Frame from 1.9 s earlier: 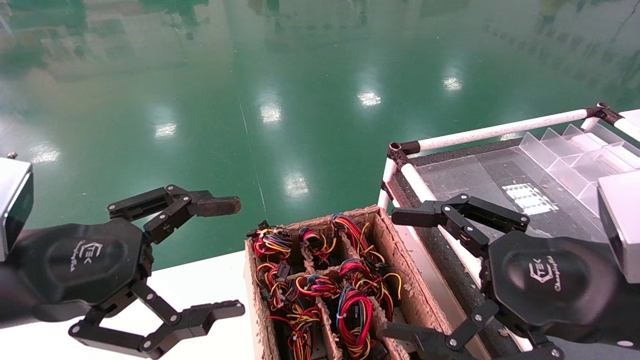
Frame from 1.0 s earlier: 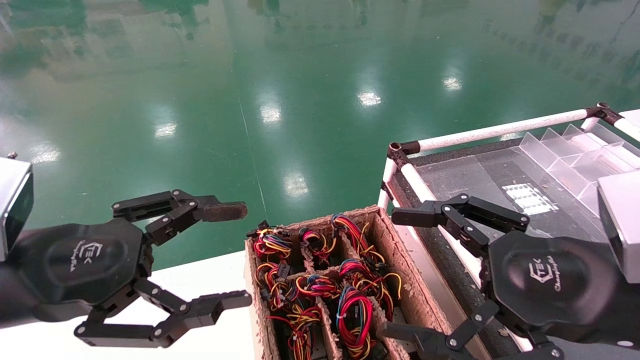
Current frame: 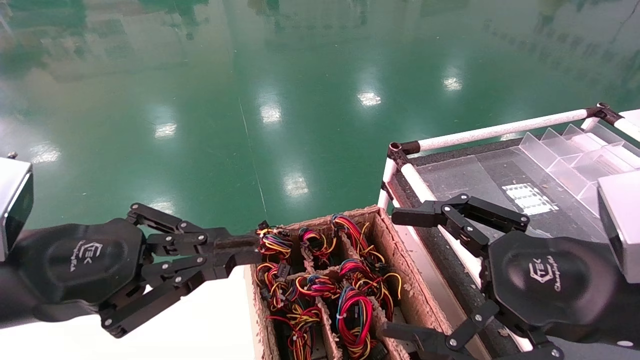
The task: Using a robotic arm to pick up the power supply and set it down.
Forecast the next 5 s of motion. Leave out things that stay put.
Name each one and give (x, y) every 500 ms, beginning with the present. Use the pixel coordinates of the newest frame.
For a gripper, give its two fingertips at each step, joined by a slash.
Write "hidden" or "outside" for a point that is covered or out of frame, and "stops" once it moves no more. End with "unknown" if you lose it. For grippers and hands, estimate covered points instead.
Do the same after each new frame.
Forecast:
grey power supply with coloured cables: (381, 300) (381, 300) (381, 300) (381, 300) (381, 300) (381, 300) (381, 300) (383, 291) (389, 270) (394, 249) (415, 188)
robot's left gripper: (210, 292)/(210, 276) (211, 287)/(211, 280) (210, 298)/(209, 271) (202, 321)/(201, 254) (192, 336)/(193, 245) stops
robot's right gripper: (377, 330)/(381, 237) (377, 330)/(381, 237) (370, 301)/(381, 230) (355, 288)/(370, 240) (341, 290)/(356, 249) (328, 282)/(344, 247) (329, 282)/(340, 258) (331, 275)/(336, 265) (341, 255)/(343, 251) (370, 184)/(372, 181) (420, 79)/(423, 76)

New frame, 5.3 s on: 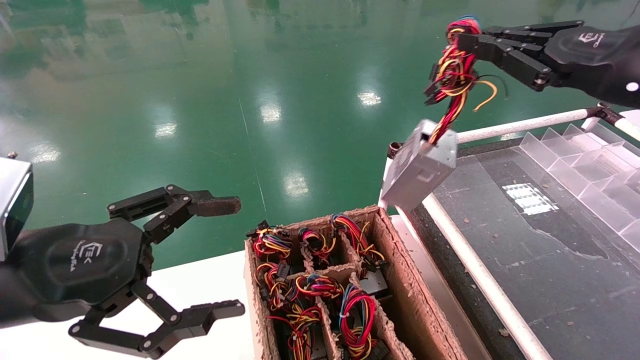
grey power supply with coloured cables: (433, 136) (488, 139) (468, 155) (453, 147) (472, 151) (482, 154) (476, 161) (464, 165) (437, 152) (431, 141) (432, 148)
robot's right gripper: (452, 41)/(455, 38) (485, 56)/(488, 54) (455, 78)/(458, 76) (436, 80)/(439, 78) (472, 77)/(475, 74) (489, 76)/(492, 73) (488, 83)/(491, 80) (440, 91)/(443, 88) (406, 78)/(409, 75) (397, 64)/(400, 61) (397, 75)/(399, 72)

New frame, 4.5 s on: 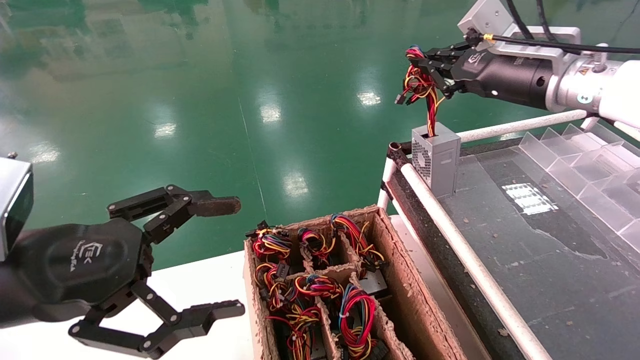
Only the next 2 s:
grey power supply with coloured cables: (431, 141) (432, 148) (432, 155) (433, 161) (433, 161)
robot's right gripper: (397, 64)/(400, 61) (397, 75)/(399, 72) (401, 80)/(405, 76) (411, 67)/(423, 55) (417, 63)/(443, 40)

